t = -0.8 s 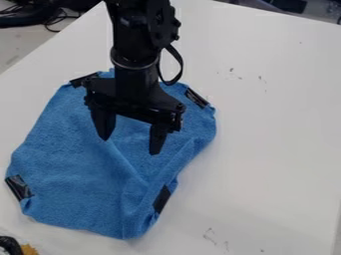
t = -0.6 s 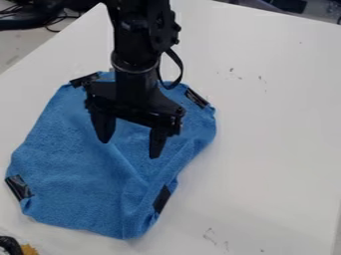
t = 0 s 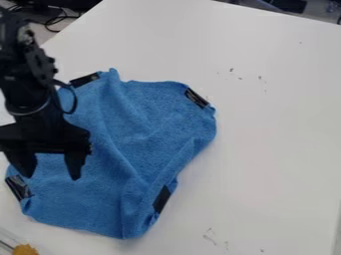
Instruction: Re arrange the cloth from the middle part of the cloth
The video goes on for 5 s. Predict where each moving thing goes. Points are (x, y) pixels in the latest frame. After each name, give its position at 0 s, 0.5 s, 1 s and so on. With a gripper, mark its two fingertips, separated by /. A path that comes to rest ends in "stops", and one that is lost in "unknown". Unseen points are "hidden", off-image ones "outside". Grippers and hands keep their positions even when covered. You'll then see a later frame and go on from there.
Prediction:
blue cloth with black tape: (106, 152) (105, 153) (101, 155) (101, 155) (100, 153) (91, 147) (77, 145) (71, 146) stops
black robot gripper: (28, 177)/(75, 179) (19, 200)/(53, 193) (0, 196)/(27, 193) (2, 207)/(27, 204) (1, 196)/(18, 196) (1, 177)/(6, 178) (0, 172)/(0, 173) (0, 175)/(0, 178) (0, 159)/(5, 163) (0, 132)/(19, 138) (0, 138)/(30, 147)

